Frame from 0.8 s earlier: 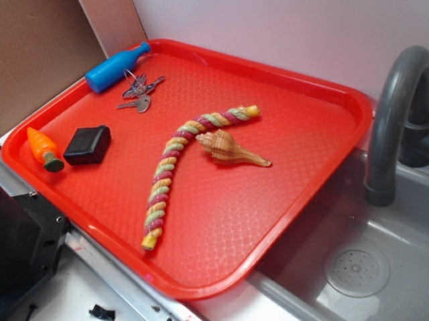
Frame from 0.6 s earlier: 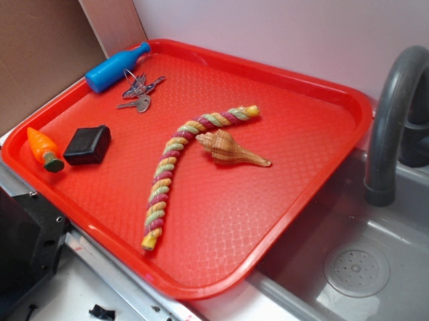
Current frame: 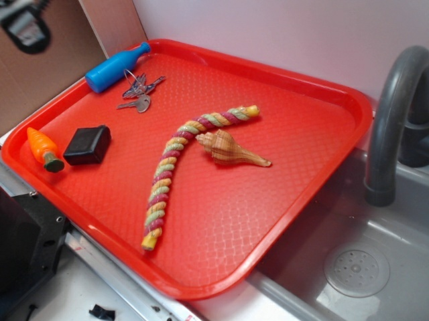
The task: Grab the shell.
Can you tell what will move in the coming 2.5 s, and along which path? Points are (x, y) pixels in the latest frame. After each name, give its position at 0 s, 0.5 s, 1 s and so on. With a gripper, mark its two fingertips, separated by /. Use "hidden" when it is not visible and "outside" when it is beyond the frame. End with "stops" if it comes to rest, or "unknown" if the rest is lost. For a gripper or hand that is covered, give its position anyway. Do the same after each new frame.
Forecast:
tan spiral seashell: (229, 149) (229, 149) (229, 149) (227, 146) (220, 129) (213, 112)
robot's right gripper: (33, 8)/(50, 35) (170, 29)/(162, 73) (227, 91)/(210, 130) (239, 136)/(221, 170) (242, 138)/(230, 166) (217, 114)/(215, 142)

